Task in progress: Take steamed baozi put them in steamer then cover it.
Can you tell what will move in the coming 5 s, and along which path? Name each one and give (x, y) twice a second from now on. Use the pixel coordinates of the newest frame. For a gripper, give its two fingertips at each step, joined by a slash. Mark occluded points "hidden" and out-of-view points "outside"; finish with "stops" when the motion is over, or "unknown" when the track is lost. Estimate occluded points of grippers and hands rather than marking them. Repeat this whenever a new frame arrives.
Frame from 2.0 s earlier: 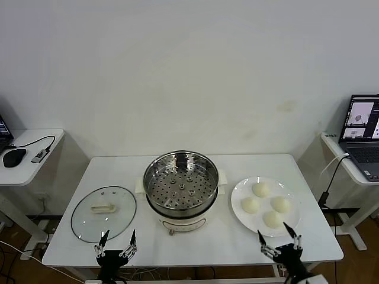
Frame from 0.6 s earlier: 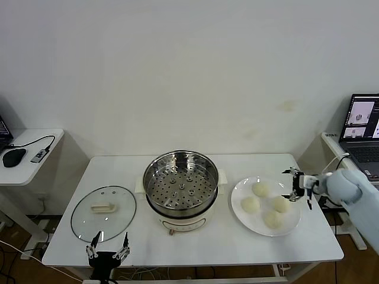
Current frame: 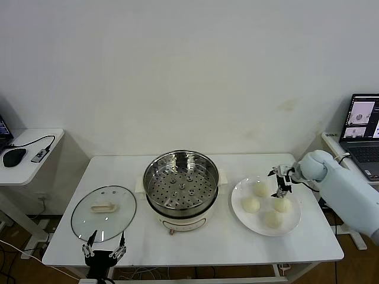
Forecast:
white steamed bun: (261, 189) (261, 189) (261, 187) (262, 184) (251, 163) (222, 147) (195, 155) (184, 162) (182, 166) (179, 169) (179, 169)
robot's left gripper: (98, 231)/(125, 233) (96, 230)/(123, 232) (95, 230)/(122, 231) (94, 230)/(121, 232) (96, 228)/(123, 230) (93, 225)/(120, 226) (86, 222)/(115, 223) (85, 221)/(113, 222) (86, 221)/(114, 221) (87, 219)/(115, 220) (90, 219)/(118, 221)
robot's right gripper: (269, 177)/(271, 196) (263, 180)/(267, 198) (261, 182)/(263, 196) (263, 177)/(266, 190) (246, 150)/(249, 163) (210, 139)/(217, 153) (182, 154)/(193, 164) (176, 164)/(189, 172) (173, 160)/(192, 169) (200, 146)/(214, 164) (253, 165)/(262, 186)

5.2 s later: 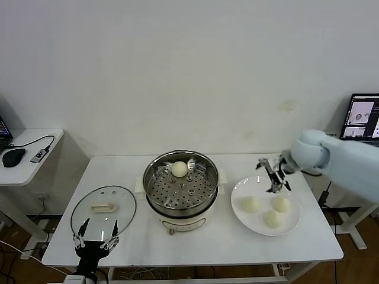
white steamed bun: (250, 205) (250, 205) (250, 205) (250, 204) (251, 201) (248, 177) (216, 161) (183, 169) (165, 178) (160, 185) (160, 185)
robot's left gripper: (90, 219)/(118, 221) (87, 219)/(115, 221) (84, 219)/(113, 220) (84, 218)/(113, 220) (84, 218)/(113, 219) (83, 216)/(112, 218) (83, 216)/(112, 217) (82, 215)/(111, 216) stops
robot's right gripper: (262, 177)/(270, 198) (260, 190)/(267, 211) (251, 193)/(257, 212) (250, 197)/(254, 214) (252, 195)/(255, 208) (249, 166)/(252, 180) (211, 152)/(213, 167) (178, 164)/(179, 179) (163, 173)/(163, 188) (163, 170)/(165, 191) (202, 157)/(208, 179)

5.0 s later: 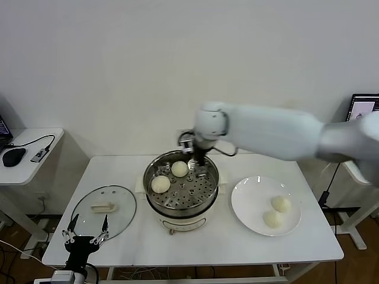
white steamed bun: (273, 220) (273, 220) (273, 220) (273, 220) (273, 219) (272, 218) (265, 195) (245, 170) (209, 164) (184, 181) (179, 192)
robot's left gripper: (80, 214)/(108, 216) (81, 216)/(110, 218) (81, 218)/(110, 219) (78, 218)/(107, 219) (77, 218)/(106, 219) (77, 217)/(106, 218) (77, 217)/(106, 217) (78, 215)/(107, 216) (76, 215)/(106, 216) (71, 216)/(101, 216) (71, 216)/(101, 216)
robot's right gripper: (202, 157)/(208, 179) (256, 174)/(264, 195) (273, 195)/(281, 217) (276, 205)/(284, 227) (272, 210)/(279, 231) (271, 212)/(276, 227) (267, 194)/(271, 207) (243, 156)/(248, 170) (200, 158)/(208, 172) (177, 180)/(189, 190) (173, 191)/(187, 199)

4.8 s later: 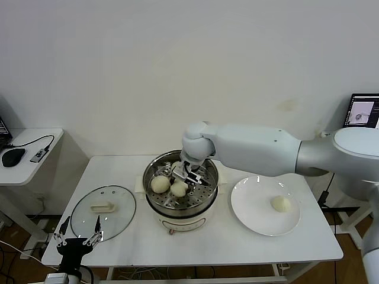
white steamed bun: (179, 189) (180, 196) stops
white steamed bun: (281, 204) (281, 204) (281, 204) (281, 204) (281, 204) (281, 204) (281, 204) (281, 204) (281, 202) (259, 190) (230, 176)
robot's right gripper: (173, 186)/(187, 195) (173, 193)/(190, 201) (175, 182)/(195, 194) (210, 159)/(224, 178) (260, 164)/(269, 185) (281, 184)/(287, 204) (282, 193)/(287, 212) (281, 195)/(286, 213) (282, 196)/(285, 210) (276, 177)/(279, 191) (240, 151)/(242, 166)

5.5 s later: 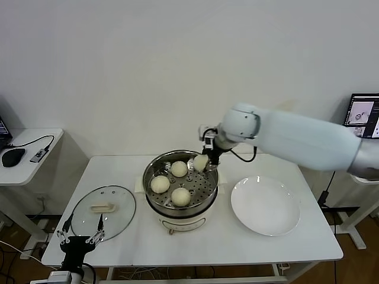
white steamed bun: (202, 163) (200, 169) (198, 176) (197, 180) stops
robot's left gripper: (74, 214)/(104, 214) (73, 214)/(102, 215) (70, 213)/(100, 213) (73, 213)/(102, 213) (78, 216)/(107, 216) (83, 217)/(111, 220) (79, 214)/(100, 226) (95, 207)/(105, 222) (96, 196)/(103, 211) (95, 190)/(101, 205) (95, 187)/(101, 202)
robot's right gripper: (205, 157)/(206, 172) (200, 169)/(200, 183) (200, 169)/(200, 189) (200, 158)/(199, 180) (206, 144)/(194, 165) (255, 145)/(233, 158) (320, 183)/(292, 185) (346, 207)/(315, 205) (354, 217)/(322, 214) (351, 218)/(320, 216) (344, 221)/(314, 218)

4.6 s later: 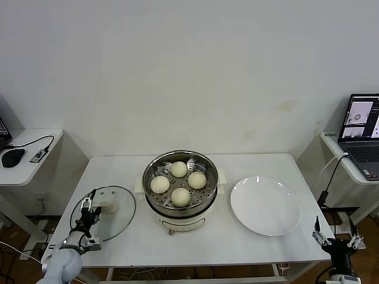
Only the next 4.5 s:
glass lid with cream handle: (104, 214) (104, 214) (104, 214) (96, 211) (88, 207) (95, 202) (122, 192) (148, 184) (164, 181) (180, 178)
robot's left gripper: (95, 189)/(101, 204) (95, 186)/(101, 201) (98, 189)/(101, 199) (98, 195)/(99, 196) (92, 189)/(93, 191) (73, 180)/(75, 181) (107, 170)/(108, 171) (141, 161)/(141, 162) (166, 153)/(167, 155) (176, 155)/(176, 156)
robot's right gripper: (350, 218)/(319, 216) (343, 221)/(313, 219) (342, 223)/(312, 221) (338, 223)/(308, 222) (333, 222)/(304, 222) (322, 220)/(294, 221) (311, 224)/(284, 224) (306, 224)/(280, 225) (306, 226)/(280, 227) (303, 227)/(277, 228)

